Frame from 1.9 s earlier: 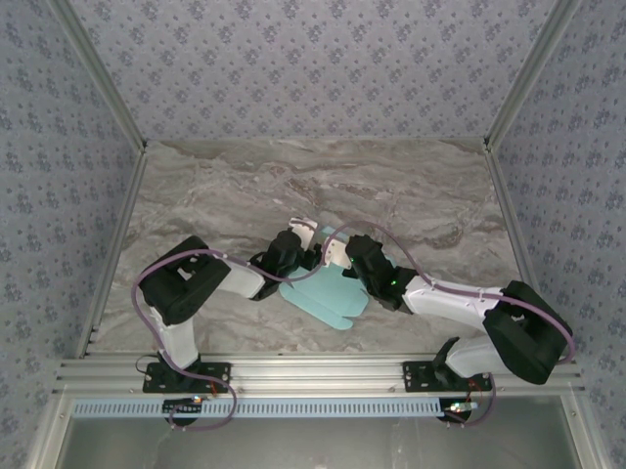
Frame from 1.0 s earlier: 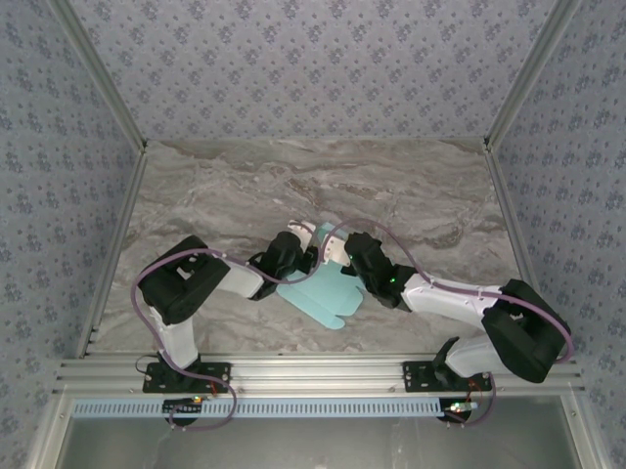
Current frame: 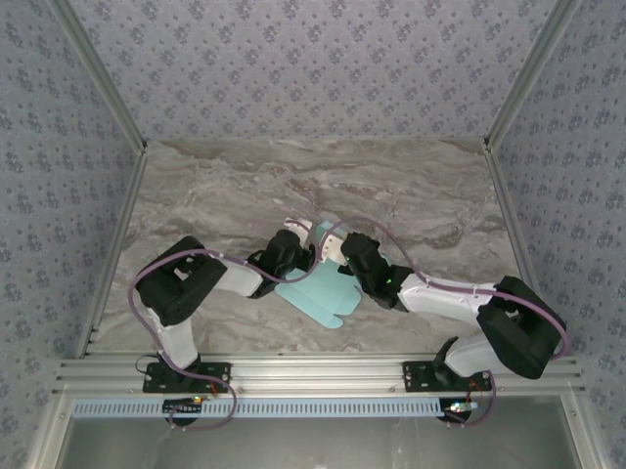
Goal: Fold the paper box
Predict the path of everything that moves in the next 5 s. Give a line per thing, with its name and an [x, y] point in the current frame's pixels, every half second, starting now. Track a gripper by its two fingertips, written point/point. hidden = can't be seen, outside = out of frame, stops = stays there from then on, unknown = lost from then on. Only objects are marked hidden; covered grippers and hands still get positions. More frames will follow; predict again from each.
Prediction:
mint green paper box: [328, 275] [327, 275] [326, 272] [327, 270] [327, 269] [327, 269] [327, 270] [326, 271] [327, 270] [325, 264] [318, 253]
robot's left gripper: [300, 237]/[317, 244] [302, 234]/[318, 242] [311, 233]/[318, 237] [310, 229]/[314, 231] [313, 234]/[317, 236] [315, 234]/[317, 236] [314, 235]/[317, 237] [314, 235]/[317, 237] [313, 236]/[316, 238] [308, 235]/[309, 236] [293, 225]/[294, 225]
robot's right gripper: [347, 238]/[347, 238] [347, 239]/[347, 239] [347, 237]/[347, 237] [342, 238]/[350, 226] [339, 204]/[352, 195] [324, 216]/[335, 210] [317, 218]/[329, 213] [317, 221]/[328, 217] [316, 223]/[326, 219] [333, 202]/[346, 198] [344, 219]/[366, 213]

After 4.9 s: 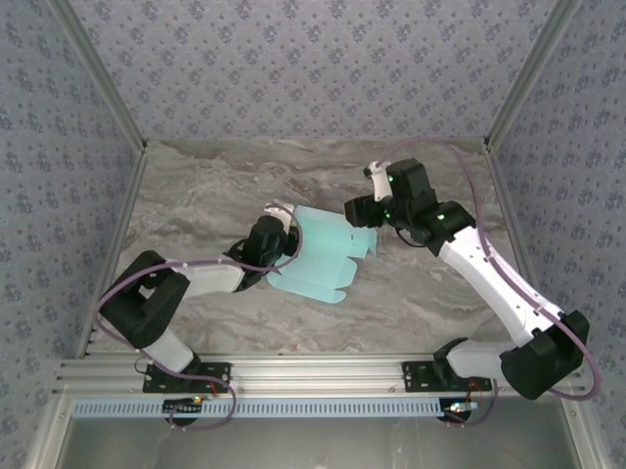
mint green paper box: [319, 253] [316, 251] [314, 250] [314, 250] [313, 249] [313, 248] [312, 247] [311, 247] [309, 249] [307, 251] [306, 244]
robot's left gripper: [295, 226]/[296, 226] [289, 225]/[290, 225] [287, 224]/[288, 224] [285, 225]/[286, 225] [284, 225]/[285, 225] [284, 224]/[285, 225] [283, 224]/[284, 224] [283, 224]/[284, 224] [283, 225]/[284, 225] [282, 227]/[282, 227] [275, 223]/[276, 223]
robot's right gripper: [349, 207]/[370, 202] [338, 227]/[360, 222] [327, 226]/[347, 224] [325, 222]/[341, 223] [342, 245]/[363, 244] [337, 249]/[361, 250] [333, 242]/[357, 245] [328, 236]/[350, 238] [319, 242]/[339, 242] [316, 245]/[336, 243] [333, 245]/[354, 239]

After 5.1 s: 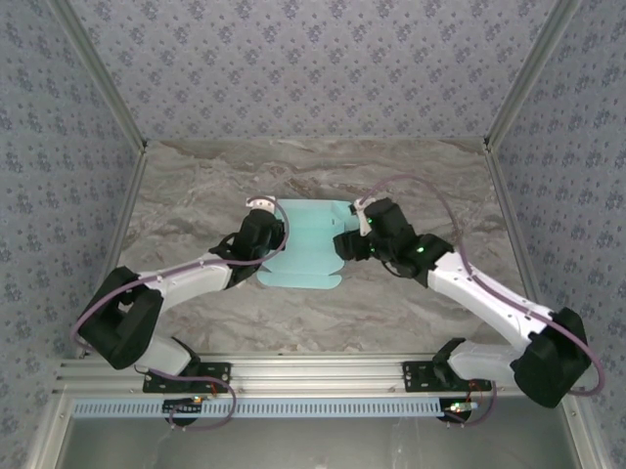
robot's right gripper: [339, 240]/[360, 233] [377, 214]/[393, 212] [351, 225]/[363, 220] [341, 230]/[351, 224] [334, 231]/[343, 225] [330, 228]/[339, 223] [330, 224]/[339, 221] [337, 218]/[341, 217] [343, 219]/[345, 218] [342, 218]/[346, 217] [334, 218]/[345, 217]

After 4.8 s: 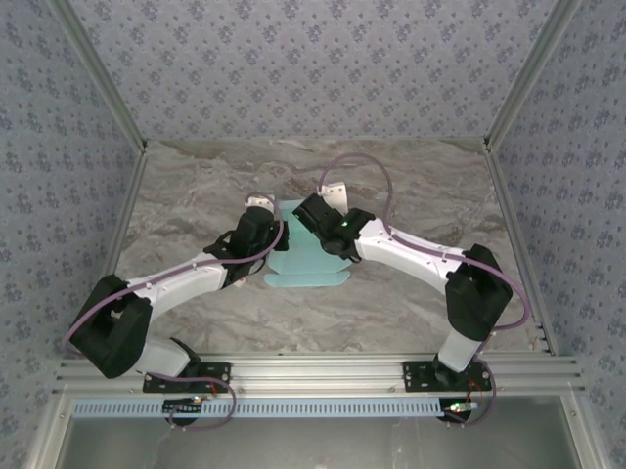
robot's left gripper: [283, 224]/[283, 224] [282, 225]/[282, 225] [276, 231]/[276, 231] [275, 237]/[276, 238] [275, 242]/[276, 242] [284, 237]/[286, 238] [294, 205]/[306, 210] [271, 187]/[286, 192] [228, 219]/[247, 218] [233, 229]/[252, 226] [238, 226]/[258, 224]
robot's right gripper: [339, 218]/[347, 217] [324, 220]/[347, 216] [334, 208]/[359, 205] [357, 220]/[380, 218] [371, 229]/[394, 228] [377, 234]/[401, 234] [378, 245]/[401, 244] [354, 255]/[372, 253] [326, 270]/[341, 267] [329, 265]/[346, 262] [331, 255]/[346, 255]

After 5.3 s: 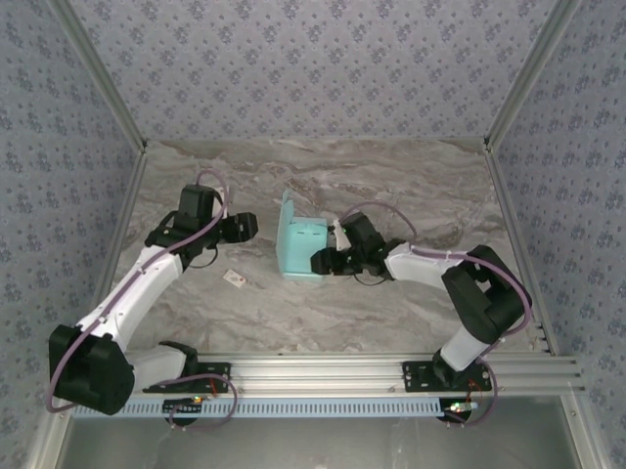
robot's left gripper: [232, 225]/[253, 223] [208, 253]/[230, 246] [244, 289]/[256, 285] [262, 277]/[274, 273] [261, 252]/[273, 249] [263, 251]/[272, 249] [267, 251]/[275, 249] [267, 251]/[275, 249] [268, 252]/[277, 249] stops
robot's right gripper: [312, 266]/[326, 266] [328, 229]/[344, 230] [320, 214]/[334, 216] [318, 219]/[330, 220] [324, 229]/[337, 231] [325, 226]/[336, 229] [328, 240]/[339, 243] [332, 235]/[343, 241] [330, 243]/[340, 249] [325, 243]/[333, 248] [324, 252]/[331, 253]

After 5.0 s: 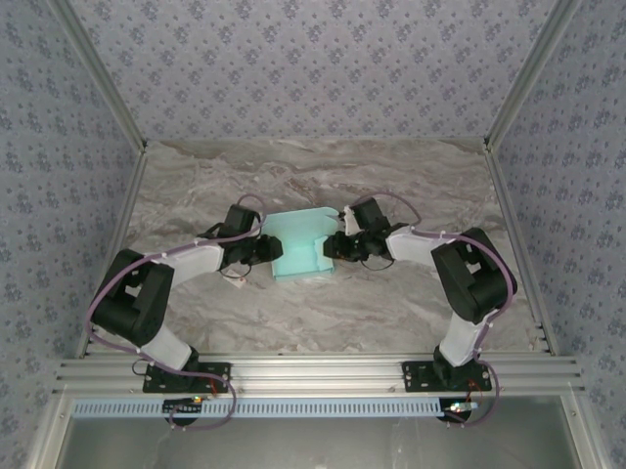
robot's left gripper: [271, 253]/[280, 251] [276, 255]/[285, 253] [276, 257]/[285, 254] [276, 256]/[285, 254] [274, 257]/[283, 254] [274, 257]/[283, 254] [274, 256]/[283, 254] [274, 256]/[283, 254] [270, 255]/[287, 251] [254, 254]/[275, 248] [252, 258]/[273, 252]
robot's right gripper: [324, 252]/[331, 254] [329, 256]/[337, 255] [333, 249]/[338, 248] [333, 248]/[338, 247] [333, 244]/[338, 244] [333, 247]/[345, 246] [327, 251]/[347, 251] [327, 251]/[350, 252] [332, 247]/[355, 249] [342, 242]/[364, 243] [337, 263]/[353, 261]

